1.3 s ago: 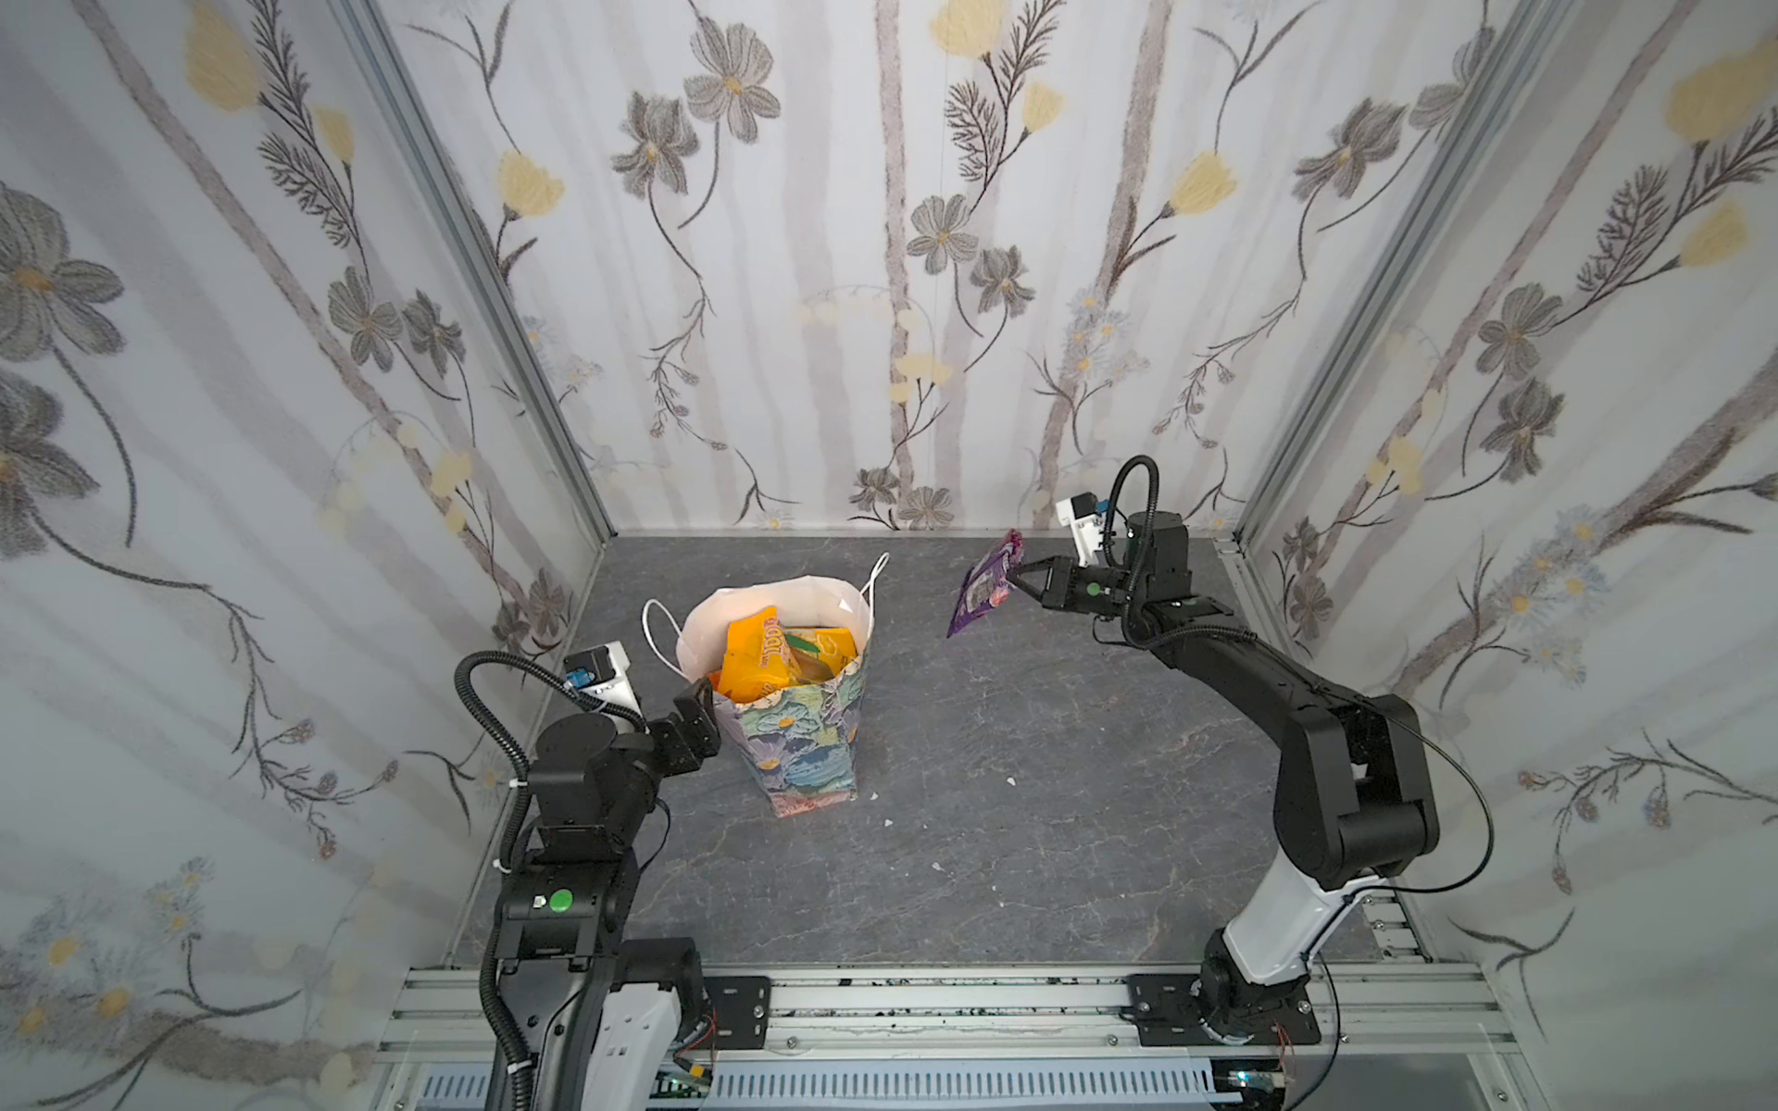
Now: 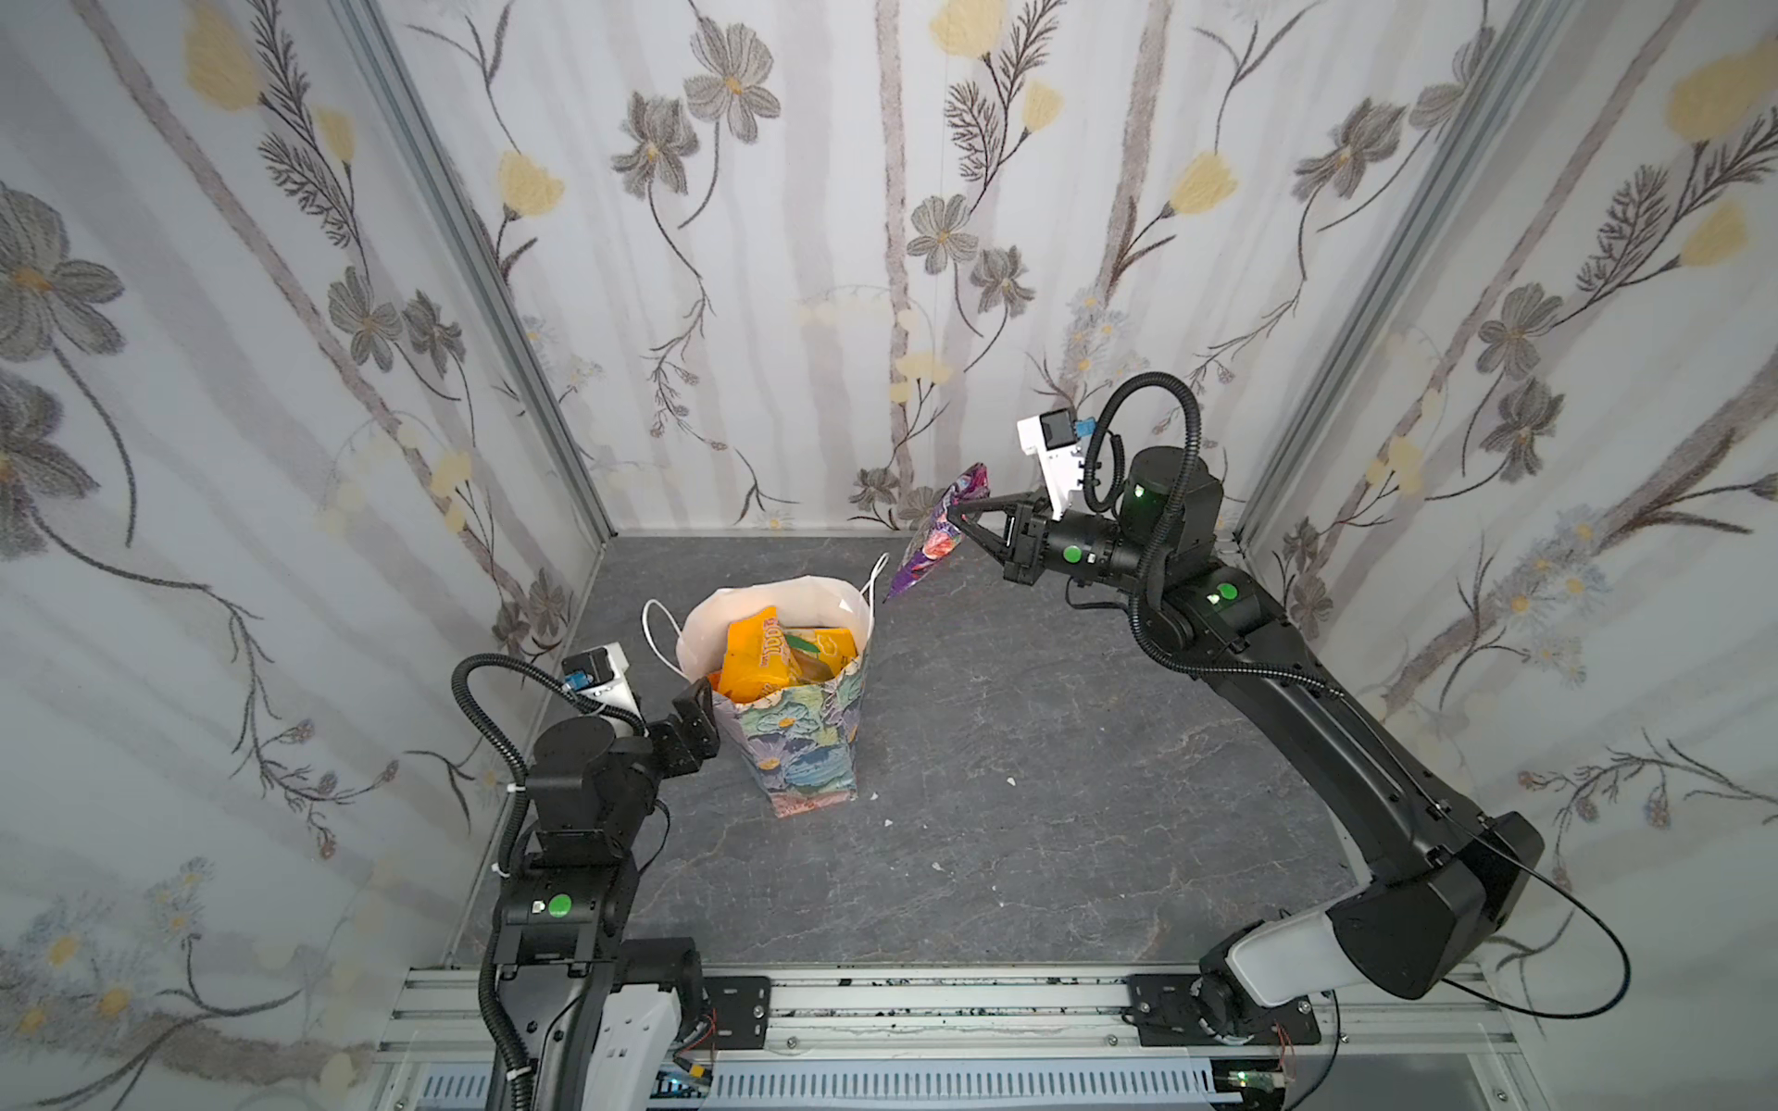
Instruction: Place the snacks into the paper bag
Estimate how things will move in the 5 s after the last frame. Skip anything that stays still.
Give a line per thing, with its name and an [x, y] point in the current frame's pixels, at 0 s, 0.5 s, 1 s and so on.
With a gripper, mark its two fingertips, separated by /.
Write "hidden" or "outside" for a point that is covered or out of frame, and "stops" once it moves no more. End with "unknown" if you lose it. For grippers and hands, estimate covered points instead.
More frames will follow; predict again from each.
purple snack packet: [939, 528] [895, 546] [833, 584] [808, 610] [814, 623] [818, 638] [822, 653] hidden [797, 636] stops
robot's right gripper: [950, 513]/[950, 513] [914, 517]/[914, 516] [820, 566]/[821, 565] [802, 583]/[802, 582] [830, 575]/[831, 574] [834, 575]/[835, 574] [829, 582]/[830, 581] [761, 624]/[781, 601] [791, 600]/[795, 596] [798, 611]/[801, 608] [780, 625]/[780, 624]

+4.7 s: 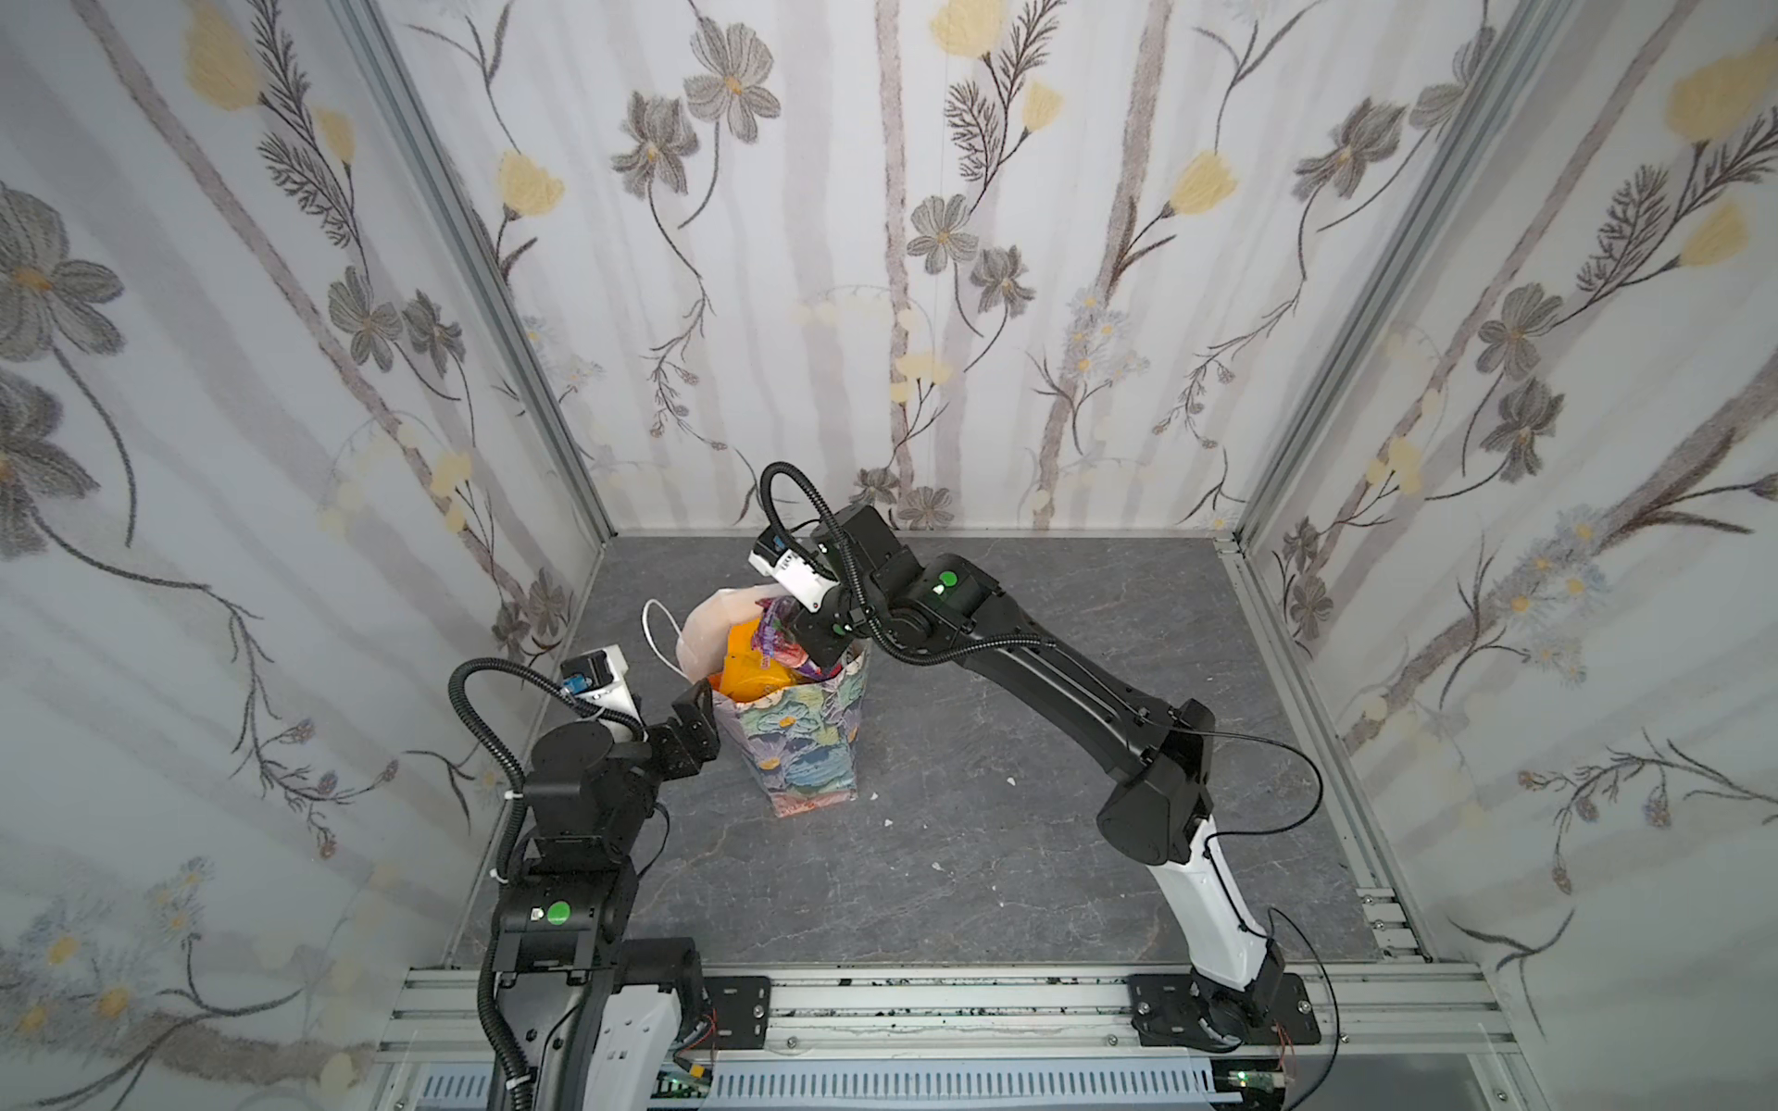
purple snack packet: [795, 639] [790, 644] [794, 649] [800, 644] [800, 644] [803, 642] [828, 632] [890, 625] [914, 625] stops
colorful patterned paper bag: [786, 692] [786, 692] [786, 692] [786, 692] [786, 692] [791, 689] [822, 679] [881, 674] [903, 669] stops
orange snack packet: [770, 661] [764, 664] [764, 663] [764, 661] [764, 661] [767, 659] [792, 649] [854, 635] [878, 630] stops
robot's left gripper: [639, 699]/[704, 684] [641, 699]/[706, 685] [641, 699]/[706, 685] [628, 699]/[695, 683] [582, 659]/[661, 632] [601, 662]/[677, 639] [617, 647]/[692, 630] [635, 629]/[705, 614] [617, 647]/[695, 619] [601, 728]/[669, 686] [625, 695]/[694, 669]
robot's right gripper: [789, 620]/[790, 618] [781, 632]/[781, 631] [793, 642]/[794, 640] [810, 539]/[816, 532] [856, 616]/[891, 586] [838, 596]/[856, 581] [911, 562]/[912, 561] [988, 591]/[989, 590] [1007, 592]/[1049, 575] [1135, 676]/[1207, 687] [1163, 688]/[1234, 706]

